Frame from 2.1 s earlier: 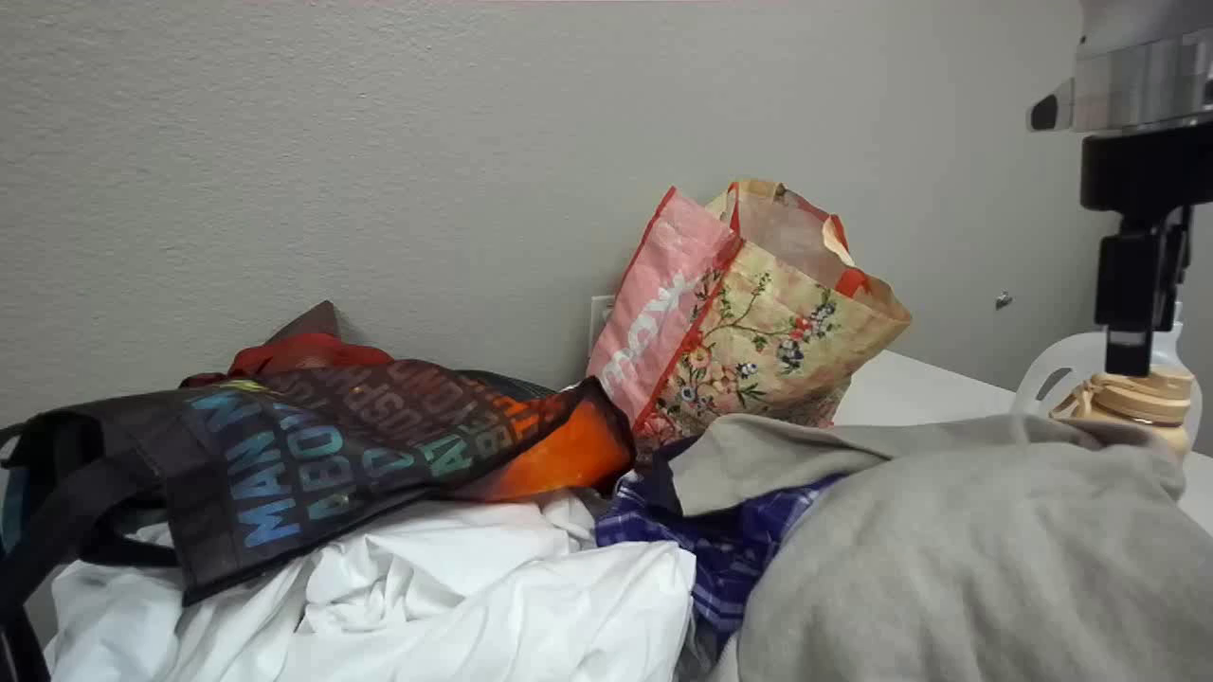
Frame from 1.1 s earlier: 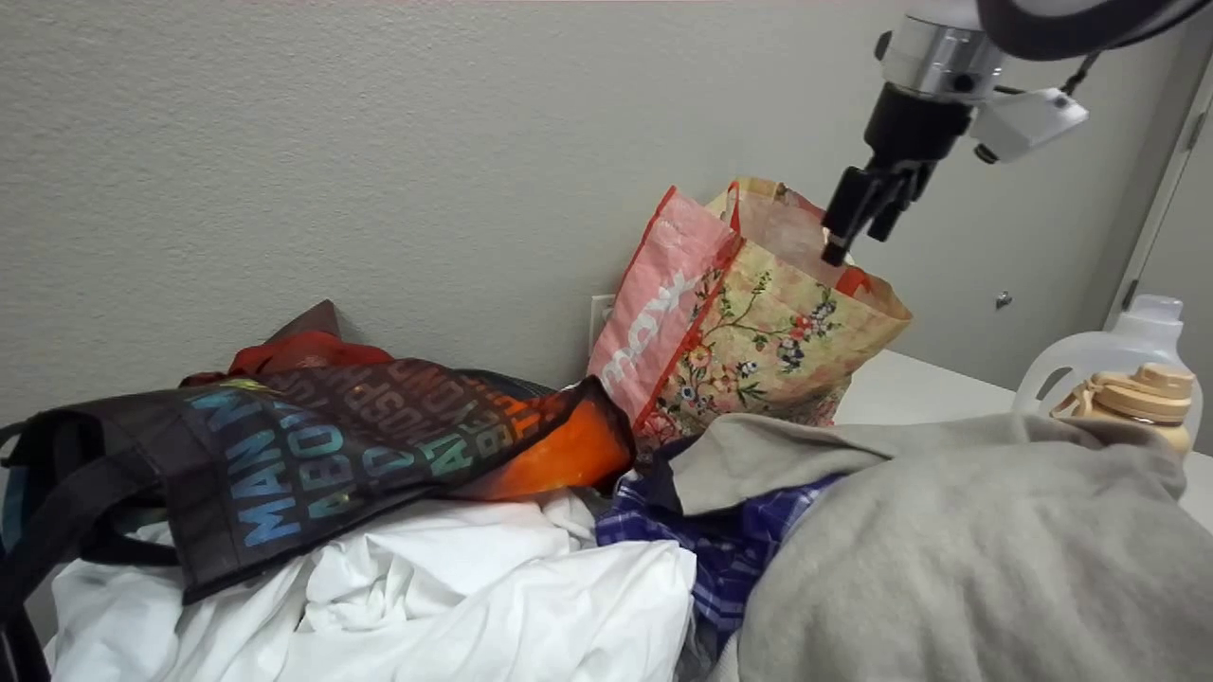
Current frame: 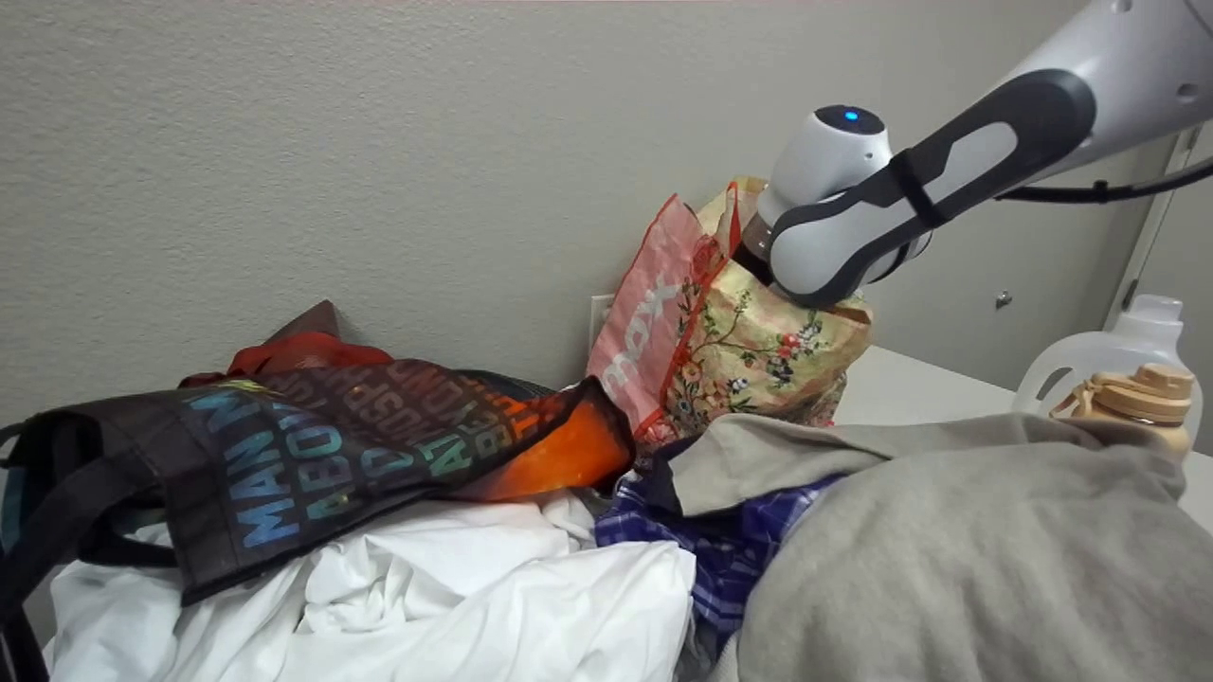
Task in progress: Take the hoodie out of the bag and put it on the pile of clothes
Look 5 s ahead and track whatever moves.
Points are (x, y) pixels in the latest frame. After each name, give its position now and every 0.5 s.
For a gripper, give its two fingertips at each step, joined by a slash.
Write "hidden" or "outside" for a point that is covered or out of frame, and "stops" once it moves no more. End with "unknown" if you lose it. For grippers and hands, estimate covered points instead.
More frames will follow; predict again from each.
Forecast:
beige hoodie: hidden hidden hidden hidden hidden hidden hidden (735, 337) (769, 279) (830, 192) (900, 102)
pink floral shopping bag: (724, 332) (715, 344) (710, 351) (709, 354) (709, 354) (713, 346) (721, 333) (726, 328) (731, 324) stops
gripper: (748, 314)/(705, 328) (724, 357)/(681, 370) (721, 381)/(679, 394) (714, 389)/(676, 400) (702, 393)/(686, 397) (700, 382)/(690, 384) (733, 337)/(722, 339) (753, 261)/(741, 261) (803, 160)/(790, 159) (864, 25)/(849, 22) outside

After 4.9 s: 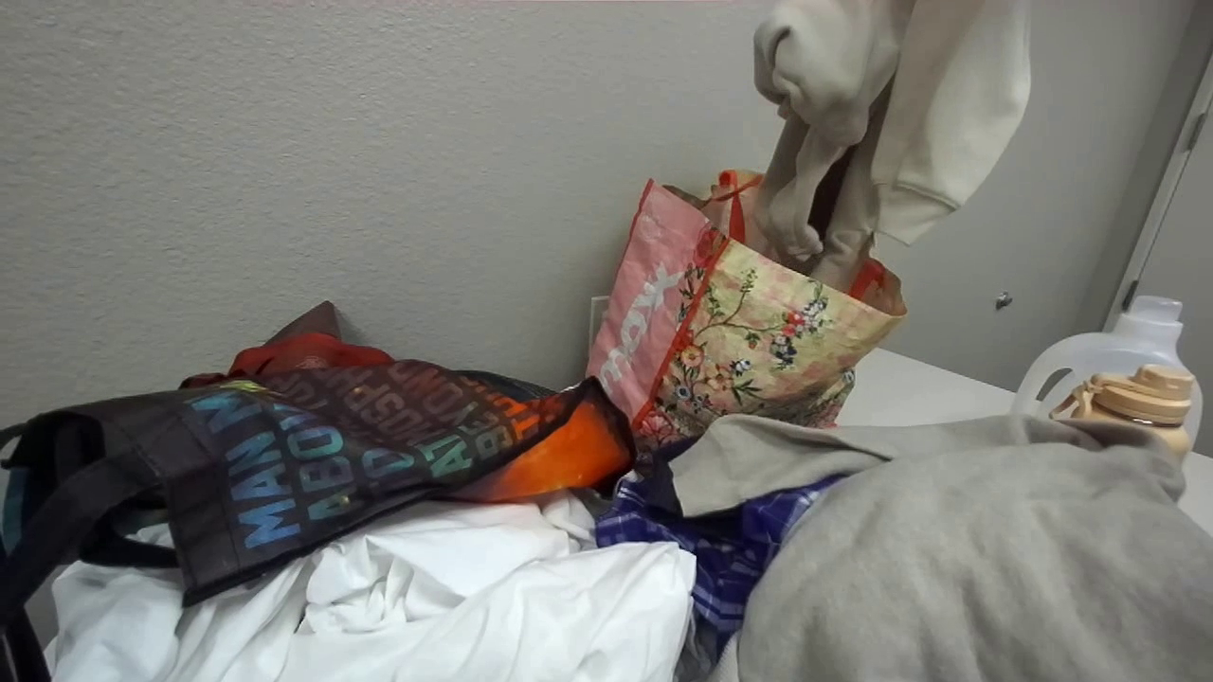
beige hoodie: (877, 125) (965, 65) (1057, 54) (1125, 79) (1146, 174) (1145, 254) (1101, 308) (1062, 361) (1047, 413) (1032, 465) (1023, 495)
gripper: outside outside outside outside outside outside outside (1135, 173)/(1104, 167) (1011, 345)/(983, 342) (1006, 380)/(932, 377) (998, 270)/(894, 265)

